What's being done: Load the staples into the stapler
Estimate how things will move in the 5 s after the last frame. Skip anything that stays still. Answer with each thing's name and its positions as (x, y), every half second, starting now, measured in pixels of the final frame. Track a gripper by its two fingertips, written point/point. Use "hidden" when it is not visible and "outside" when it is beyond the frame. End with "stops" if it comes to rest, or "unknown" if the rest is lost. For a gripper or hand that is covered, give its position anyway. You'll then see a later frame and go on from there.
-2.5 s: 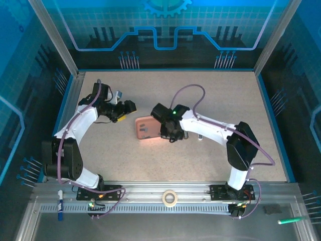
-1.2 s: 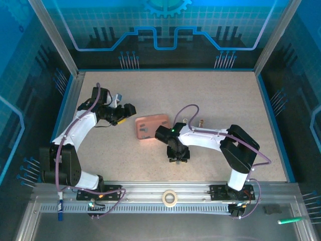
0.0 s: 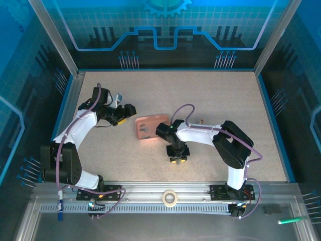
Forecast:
robot's left gripper: (126, 120)/(136, 114) (126, 120)/(136, 114) (126, 120)/(136, 114) (126, 120)/(136, 114) (130, 117)/(140, 112) (148, 111)/(158, 109) (159, 105)/(169, 108) (160, 108)/(168, 113) stops
robot's right gripper: (176, 161)/(181, 161) (176, 161)/(181, 160) (176, 161)/(180, 161) (176, 161)/(179, 161) (175, 151)/(178, 151) (186, 138)/(189, 138) (196, 131)/(199, 131) (200, 129)/(203, 130) (203, 132)/(207, 132) (201, 132)/(204, 132) (200, 132)/(203, 132)

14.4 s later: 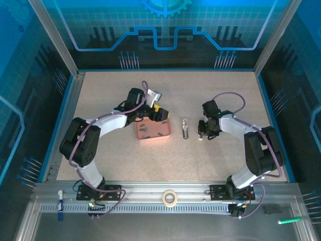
robot's left gripper: (160, 109)/(169, 114) (161, 109)/(169, 114) (161, 109)/(169, 114) (161, 110)/(169, 114) (164, 106)/(171, 110) (160, 106)/(169, 111) (153, 104)/(162, 109) stops
robot's right gripper: (201, 132)/(205, 133) (202, 132)/(204, 133) (202, 130)/(203, 130) (212, 133)/(213, 133) (214, 131)/(219, 132) (209, 138)/(216, 142) (208, 138)/(214, 142) (208, 136)/(213, 139) stops

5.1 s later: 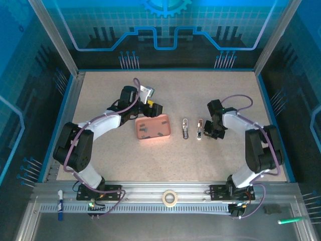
robot's right gripper: (208, 136)/(211, 136) (201, 132)/(204, 133) stops

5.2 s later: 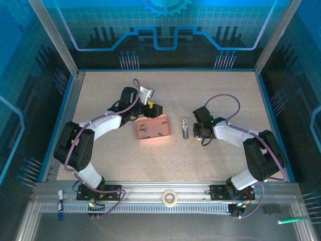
robot's left gripper: (154, 105)/(163, 109) (154, 105)/(163, 109) (167, 104)/(175, 108) (188, 104)/(196, 110) (198, 109)/(206, 114) (198, 113)/(206, 118) (199, 118)/(206, 122) (201, 121)/(206, 125) (200, 122)/(205, 127) (201, 123)/(206, 128) (200, 125)/(205, 130)
robot's right gripper: (199, 132)/(201, 132) (198, 130)/(203, 131) (205, 129)/(211, 131) (204, 136)/(209, 139) (201, 140)/(205, 144) (201, 141)/(205, 144) (201, 141)/(205, 144) (201, 141)/(204, 144) (201, 140)/(204, 143) (201, 135)/(205, 138) (203, 134)/(206, 137)

